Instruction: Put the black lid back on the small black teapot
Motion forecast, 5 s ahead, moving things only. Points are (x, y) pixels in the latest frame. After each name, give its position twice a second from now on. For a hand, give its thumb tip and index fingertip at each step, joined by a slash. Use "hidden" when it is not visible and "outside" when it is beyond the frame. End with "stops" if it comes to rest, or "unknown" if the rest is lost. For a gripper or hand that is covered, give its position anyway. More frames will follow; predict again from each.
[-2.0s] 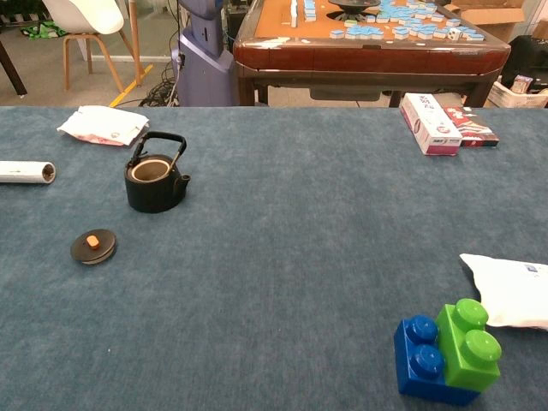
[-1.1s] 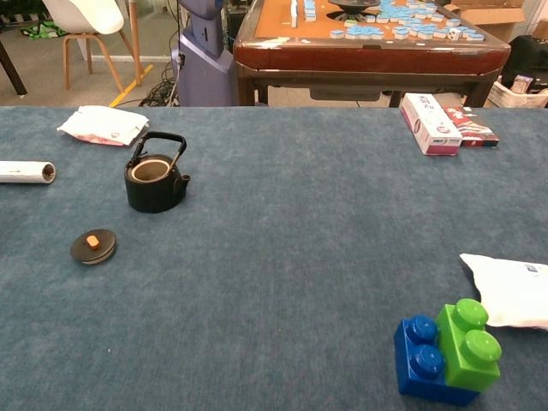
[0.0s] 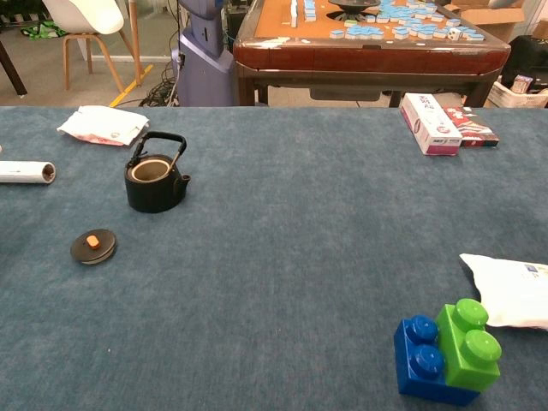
left robot hand: outside (0, 244)/(35, 199) (40, 253)/(81, 211) (73, 253)/(110, 212) (82, 255)/(116, 218) (81, 259)/(116, 221) (81, 261)/(115, 224) (78, 263)/(113, 226) (78, 265)/(113, 227) (77, 265)/(111, 229) (78, 266)/(110, 232)
right robot hand: (546, 39)/(490, 6) (534, 39)/(475, 6) (533, 39)/(474, 6) (535, 41)/(478, 9) (537, 44)/(481, 12) (538, 47)/(482, 16) (535, 52)/(479, 21) (534, 54)/(478, 23) (533, 56)/(476, 25) stops

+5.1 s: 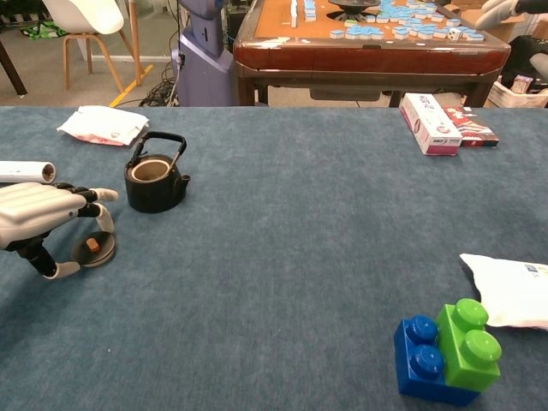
black teapot lid with orange knob: (94, 249) (93, 246) (83, 223) (86, 192) (112, 175) (144, 168) (162, 159) (166, 153) (165, 148) (154, 148) (146, 151)
left robot hand: (79, 266)/(110, 232) (77, 263)/(109, 229) (67, 241)/(101, 206) (70, 210)/(105, 175) (97, 191)/(131, 159) (129, 181)/(161, 153) (148, 172)/(179, 147) (153, 164)/(182, 141) (151, 158)/(180, 137) (140, 158)/(169, 137) (133, 161)/(162, 140)
right robot hand: (531, 58)/(474, 27) (527, 59)/(471, 29) (519, 63)/(465, 33) (517, 61)/(465, 32) (519, 53)/(468, 23) (521, 44)/(472, 14) (520, 39)/(474, 11) (515, 39)/(472, 12) (507, 41)/(465, 14) (495, 44)/(454, 17) (491, 43)/(451, 17)

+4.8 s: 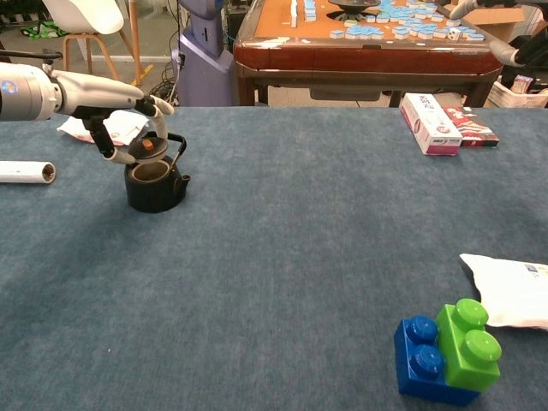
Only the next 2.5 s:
black teapot lid with orange knob: (148, 150) (144, 153) (144, 156) (149, 167) stops
left robot hand: (134, 159)/(164, 139) (132, 162)/(160, 141) (131, 164)/(160, 143) (132, 166)/(161, 143) (116, 160)/(148, 135) (22, 121)/(56, 95)
right robot hand: (491, 44)/(450, 17) (491, 41)/(451, 16) (491, 40)/(451, 14) (491, 42)/(451, 15) (489, 39)/(447, 12) (512, 49)/(465, 15)

